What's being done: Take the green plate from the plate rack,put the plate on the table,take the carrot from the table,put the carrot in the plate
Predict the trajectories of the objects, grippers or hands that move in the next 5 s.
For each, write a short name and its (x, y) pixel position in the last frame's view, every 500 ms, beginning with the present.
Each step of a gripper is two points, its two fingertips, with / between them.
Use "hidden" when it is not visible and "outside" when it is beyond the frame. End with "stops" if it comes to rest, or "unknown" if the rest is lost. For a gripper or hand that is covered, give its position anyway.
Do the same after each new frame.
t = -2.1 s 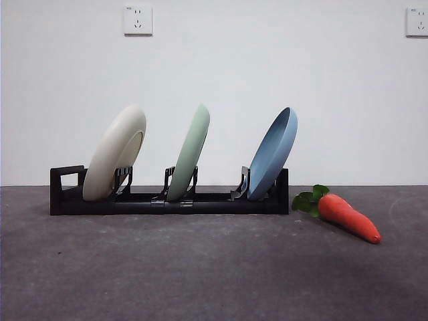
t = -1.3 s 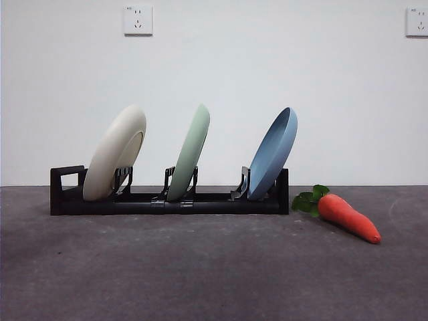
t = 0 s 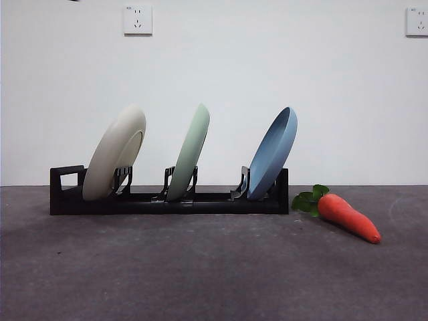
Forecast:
green plate: (189, 152) (189, 152) (189, 152) (190, 152) (201, 124) (190, 55) (178, 78) (180, 177) (183, 236) stops
left gripper: outside (176, 69)/(218, 50) (187, 126)/(227, 116) (200, 126)/(218, 124) (214, 87)/(220, 89) outside (209, 92)/(211, 98) (203, 179)/(207, 190) (196, 239)/(209, 272) outside outside

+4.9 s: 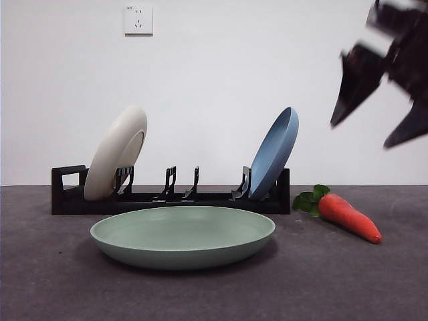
orange carrot with green leaves: (338, 213) (338, 213) (338, 212) (245, 158) (182, 201) (181, 223) stops
right gripper: (332, 126)/(385, 147) (308, 201)/(359, 208) (319, 209)/(344, 205) (228, 152)/(255, 152) (164, 191)/(201, 197) (161, 200)/(212, 219) (236, 31)/(308, 76) outside outside outside outside

